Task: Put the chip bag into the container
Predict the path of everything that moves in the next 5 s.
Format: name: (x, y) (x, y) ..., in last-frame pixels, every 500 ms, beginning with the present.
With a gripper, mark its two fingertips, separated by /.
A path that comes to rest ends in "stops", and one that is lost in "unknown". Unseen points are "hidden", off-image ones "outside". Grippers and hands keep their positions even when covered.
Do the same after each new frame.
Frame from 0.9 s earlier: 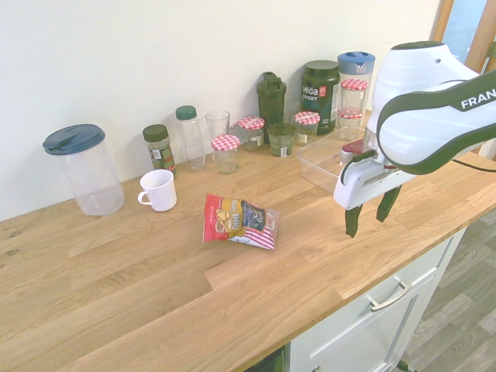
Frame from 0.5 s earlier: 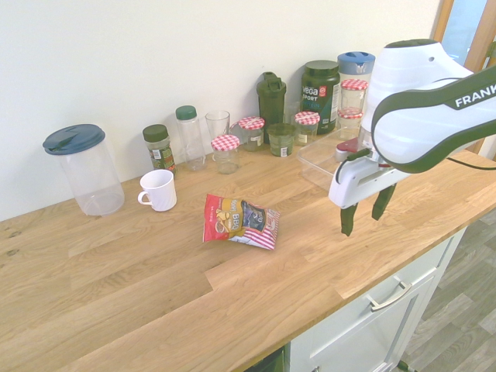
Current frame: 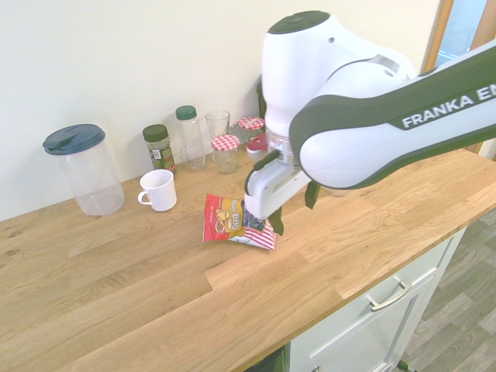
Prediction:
red striped chip bag: (241, 222) (241, 222) (241, 222) (242, 222) (245, 223) (247, 223) (249, 221) (260, 192) (289, 165) (325, 154) (362, 142)
robot gripper: (280, 235)/(310, 208) (257, 231)/(284, 204) (233, 228)/(259, 199) (216, 225)/(239, 198) (225, 228)/(243, 206) (233, 229)/(245, 213) (238, 221)/(245, 213) (252, 188)/(256, 182) (281, 158)/(285, 153) (319, 147)/(324, 143) (357, 136)/(362, 133)

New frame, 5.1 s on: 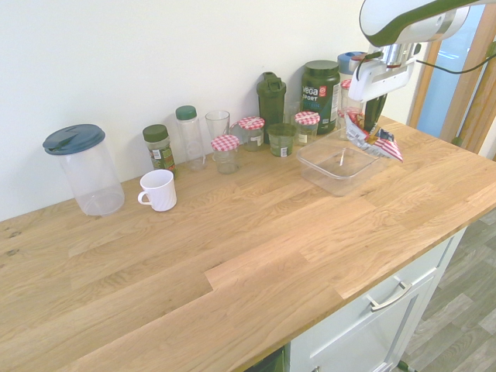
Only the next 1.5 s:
red striped chip bag: (372, 139) (365, 147) (358, 154) (353, 159)
robot gripper: (367, 133)/(372, 130) (361, 139)/(366, 136) (354, 144)/(361, 141) (350, 148)/(357, 145)

